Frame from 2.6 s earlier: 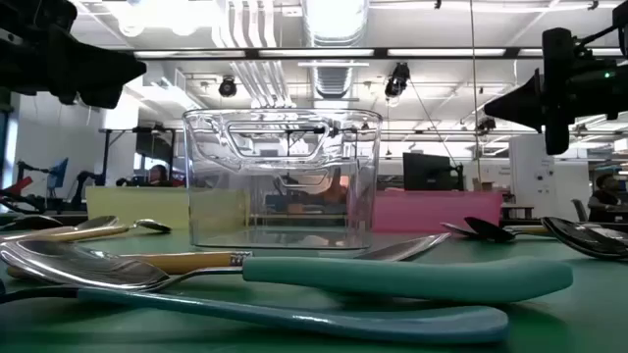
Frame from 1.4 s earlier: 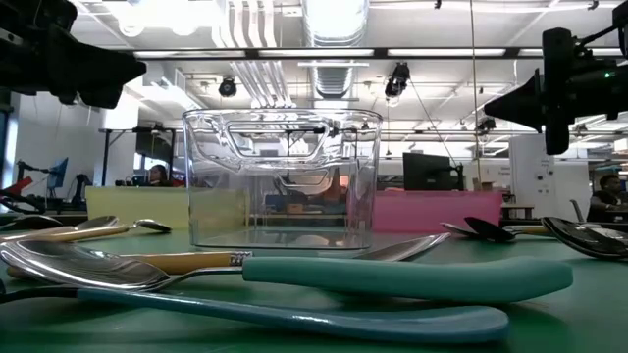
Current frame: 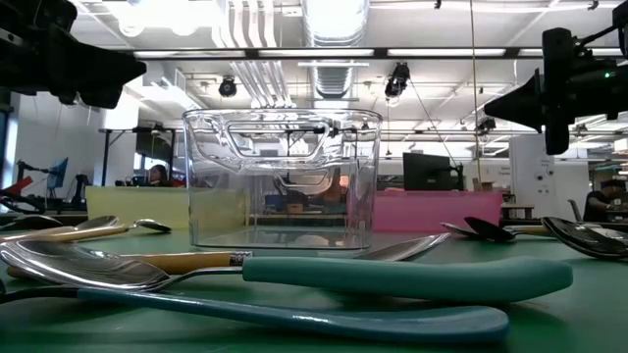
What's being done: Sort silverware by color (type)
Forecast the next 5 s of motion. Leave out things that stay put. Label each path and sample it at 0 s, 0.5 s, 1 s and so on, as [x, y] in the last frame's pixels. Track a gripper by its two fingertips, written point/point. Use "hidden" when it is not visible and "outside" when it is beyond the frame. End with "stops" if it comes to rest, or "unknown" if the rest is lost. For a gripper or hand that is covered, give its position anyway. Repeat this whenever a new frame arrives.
robot's left gripper: [143, 69]/[136, 65] [143, 69]/[136, 65] [143, 69]/[136, 65] [143, 23]/[136, 12] outside outside outside outside outside stops
robot's right gripper: [481, 125]/[482, 126] [481, 125]/[482, 126] [481, 125]/[482, 126] [479, 113]/[479, 114] [475, 86]/[475, 88] [456, 69]/[456, 70] [451, 78]/[451, 78] [438, 84]/[438, 84] [483, 106]/[483, 107] [497, 151]/[496, 151] [515, 192]/[514, 192]

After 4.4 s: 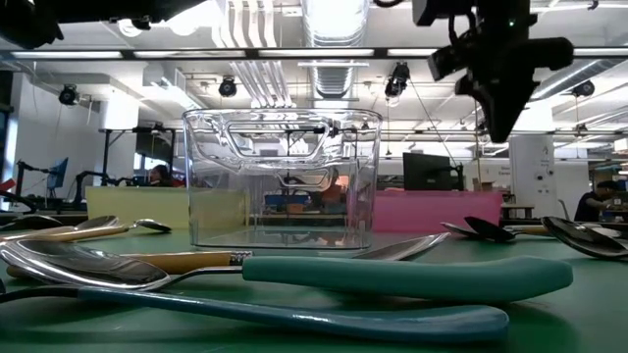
yellow-handled spoon: [526, 230] [526, 230] [526, 230] [526, 230] [526, 230] [523, 229] [520, 223] [517, 215] [515, 222] [512, 228] [500, 219]
robot's right gripper: [500, 144]/[499, 144] [512, 186]/[512, 186] [513, 205]/[512, 205] [518, 216]/[510, 214] [526, 230]/[518, 228] [521, 233]/[517, 232] [522, 229]/[520, 229] [504, 200]/[504, 200] [495, 218]/[495, 218] [500, 224]/[493, 222] [508, 246]/[502, 242]

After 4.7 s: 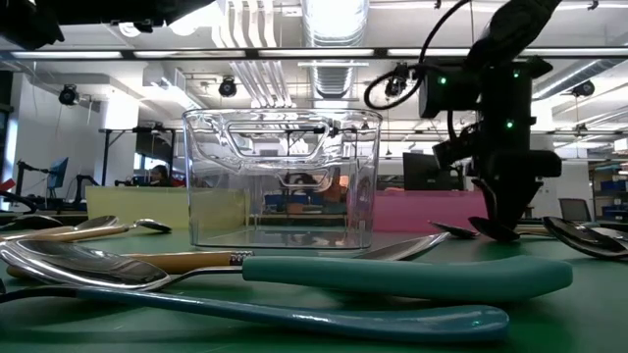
yellow-handled spoon: [511, 230] [492, 211] [473, 191] [401, 129] [318, 61] [281, 68] [268, 84] [275, 89] [293, 98] [297, 119] [299, 141]
robot's left gripper: [210, 0]/outside [210, 0]/outside [210, 0]/outside outside outside outside outside outside [193, 3]/[195, 1] [192, 19]/[194, 18] [190, 20]/[192, 19]
robot's right gripper: [506, 237]/[499, 233] [506, 246]/[503, 244] [471, 206]/[470, 206] [367, 90]/[367, 91] [302, 50]/[303, 52] [271, 65]/[272, 66] [263, 82]/[265, 84] [263, 88]/[266, 91] [284, 103]/[288, 105] [286, 125]/[290, 127] [291, 151]/[295, 152]

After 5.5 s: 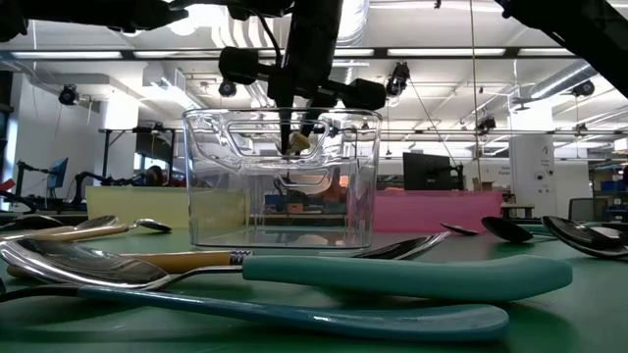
yellow-handled spoon: [295, 144] [307, 163] [316, 180] [307, 190] [301, 196] [306, 201] [312, 207] [319, 214] [325, 223] stops
robot's right gripper: [292, 153]/[296, 154] [302, 165]/[306, 166] [316, 185]/[319, 185] [313, 192]/[316, 192] [302, 199]/[306, 199] [303, 203]/[307, 203] [312, 214]/[317, 214] [318, 219]/[322, 219] [323, 225]/[327, 225] [321, 229]/[325, 229] [320, 229]/[325, 229]

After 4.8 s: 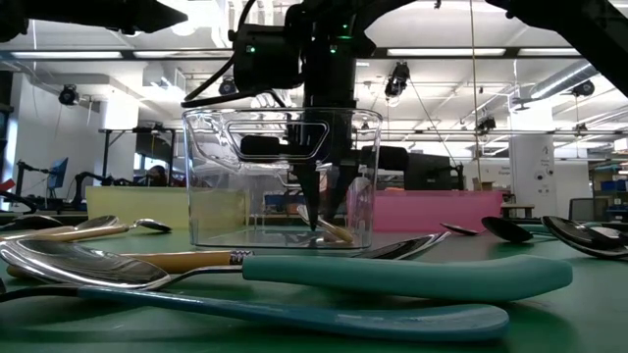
robot's left gripper: [184, 18]/[188, 19] [184, 18]/[188, 18] [184, 18]/[188, 18] [184, 17]/[188, 18] [184, 17]/[187, 16] outside [215, 13]/[215, 9] outside stops
robot's right gripper: [320, 229]/[325, 229] [319, 229]/[326, 230] [302, 220]/[323, 221] [271, 157]/[290, 162] [289, 91]/[296, 95] [346, 52]/[346, 54] [419, 111]/[420, 111] [447, 137]/[449, 137] [426, 108]/[428, 109] [426, 120]/[428, 121] [426, 120]/[428, 121]

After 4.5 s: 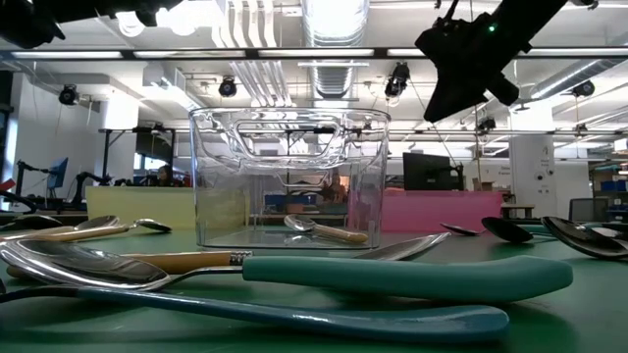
robot's right gripper: [426, 120]/[428, 121] [426, 120]/[428, 121] [426, 121]/[428, 122] [432, 131]/[434, 132] [439, 137]/[441, 138] [442, 143]/[444, 144] [459, 159]/[461, 159] [483, 167]/[485, 167] [494, 192]/[495, 192] [501, 207]/[501, 206] [499, 206]/[498, 205]

